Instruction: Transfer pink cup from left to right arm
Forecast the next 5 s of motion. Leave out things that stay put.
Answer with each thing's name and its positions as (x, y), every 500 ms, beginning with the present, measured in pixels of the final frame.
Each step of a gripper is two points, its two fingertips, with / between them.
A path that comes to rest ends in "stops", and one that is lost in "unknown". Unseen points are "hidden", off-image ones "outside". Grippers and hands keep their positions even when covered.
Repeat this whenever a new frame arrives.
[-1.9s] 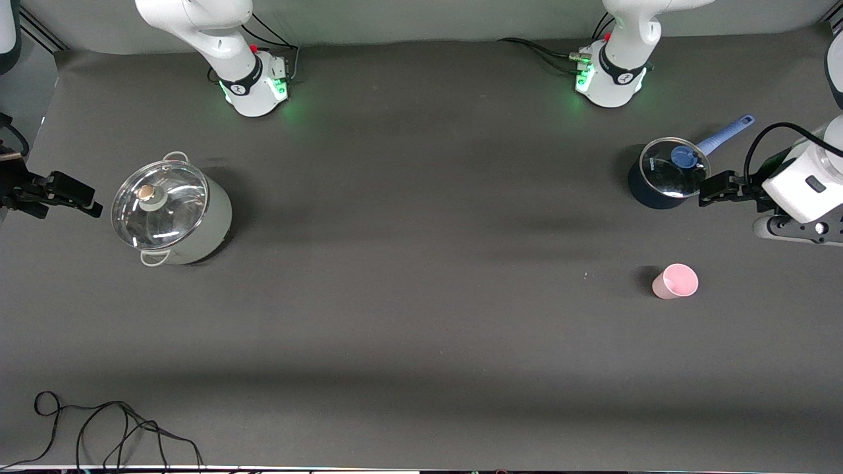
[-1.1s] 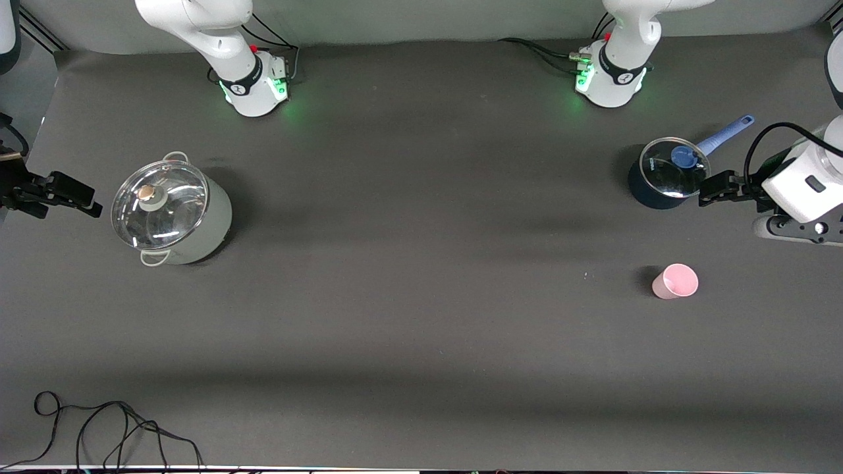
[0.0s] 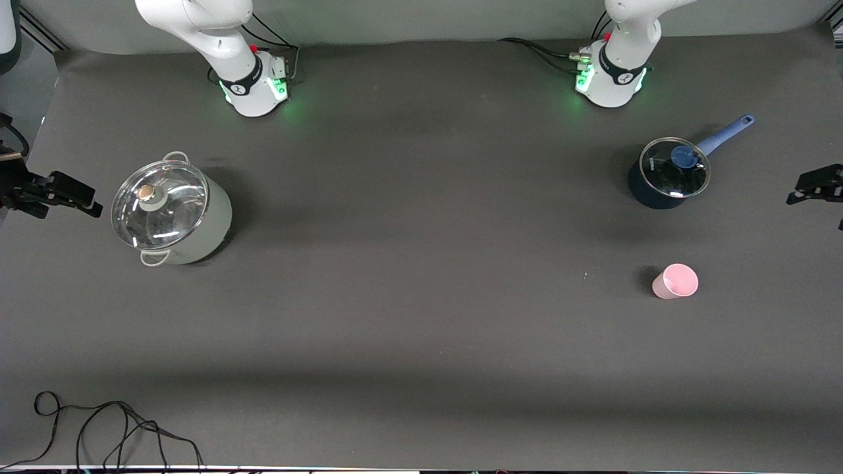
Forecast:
pink cup: (676, 282) (676, 282) (676, 282) (676, 282) (676, 282) (676, 282) (674, 283) (672, 284) (670, 287) (664, 292) (641, 302)
robot's left gripper: (789, 201)/(838, 224) (811, 218)/outside (779, 236)/(797, 274) (735, 233)/(746, 269) (718, 252)/(733, 286) (697, 264)/(713, 298) (683, 274)/(699, 308) (668, 277)/(683, 310) (654, 279)/(668, 313) (641, 285)/(652, 314) (622, 294)/(631, 318)

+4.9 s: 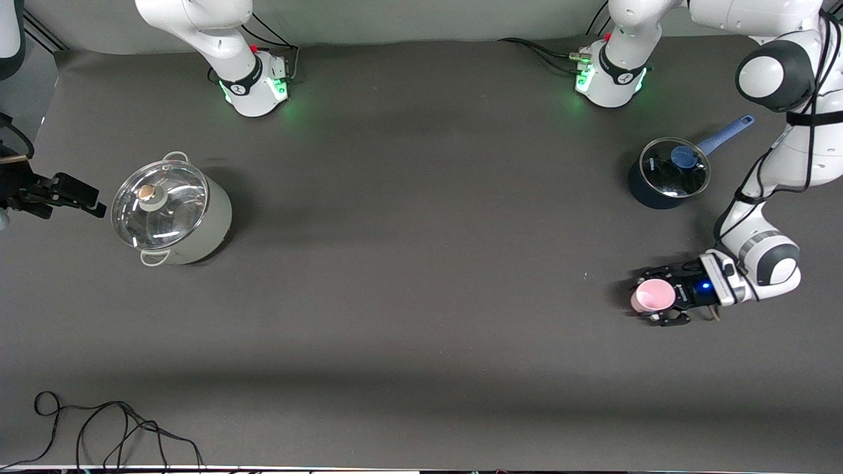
pink cup: (653, 296) (595, 327) (510, 331) (424, 334) (356, 311) (312, 262) (291, 232) stops
robot's left gripper: (630, 291)/(639, 315) (572, 322)/(581, 348) (476, 348)/(487, 376) (406, 351)/(423, 382) (335, 312)/(353, 343) (292, 265)/(311, 295) (274, 237)/(291, 264) (281, 247)/(301, 272) stops
robot's right gripper: (52, 214)/(101, 213) (52, 214)/(102, 213) (61, 198)/(106, 209) (90, 169)/(119, 200) (104, 163)/(129, 197) (132, 170)/(159, 204) (176, 200)/(200, 238) (236, 189)/(267, 224) (252, 196)/(284, 231) (262, 206)/(292, 240) (276, 218)/(289, 234)

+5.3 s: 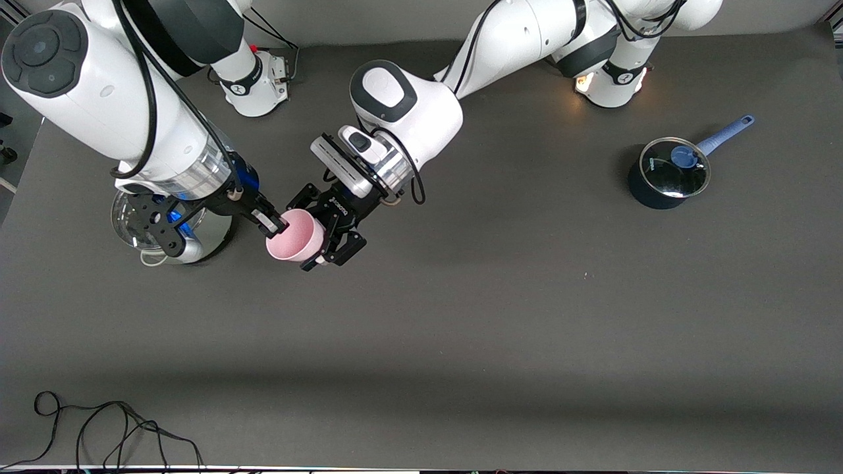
pink cup: (296, 236) (298, 240) (214, 255) (127, 270) (40, 286) (85, 306) (130, 326) (149, 335) (159, 342) stops
robot's left gripper: (279, 245)/(299, 271) (279, 243)/(306, 275) (280, 243)/(313, 282) (356, 309)/(382, 363) (466, 296)/(480, 350) (577, 266)/(580, 312) (707, 223)/(708, 268) (784, 218)/(803, 264) (813, 225)/outside (790, 230)/(836, 263) (807, 234)/outside
robot's right gripper: (282, 226)/(283, 227) (283, 227)/(284, 228) (257, 249)/(258, 250) (133, 283)/(134, 284) (13, 284)/(14, 284) (19, 296)/(20, 296) (112, 329)/(113, 329) (139, 345)/(140, 345) (146, 347)/(148, 347) (132, 349)/(157, 346) (114, 342)/(151, 336)

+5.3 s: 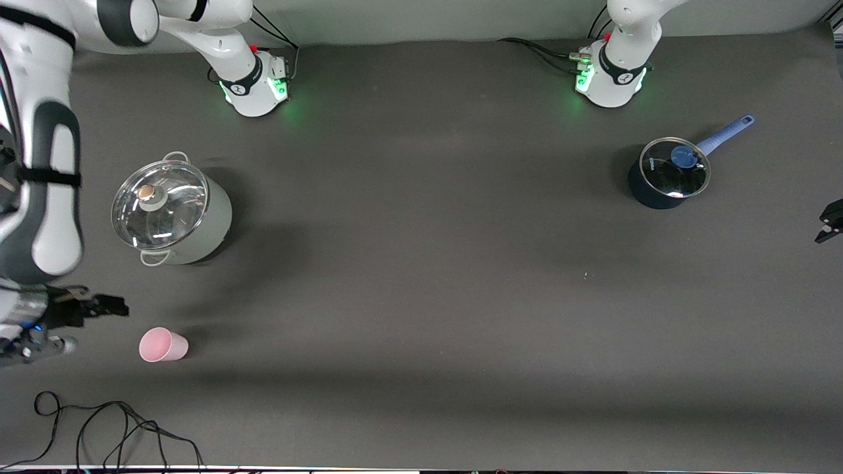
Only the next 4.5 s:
robot's left gripper: (821, 240)/outside (812, 241)/outside (791, 222)/outside (757, 210)/(816, 223) (692, 206)/(747, 219) (694, 213)/(752, 217) (687, 210)/(742, 214) (700, 194)/(755, 196) stops
robot's right gripper: (84, 321)/(125, 311) (56, 271)/(104, 259) (56, 227)/(104, 220) (66, 223)/(114, 221) (54, 220)/(102, 220) (40, 214)/(90, 215) (49, 209)/(98, 209) (53, 207)/(102, 206) stops

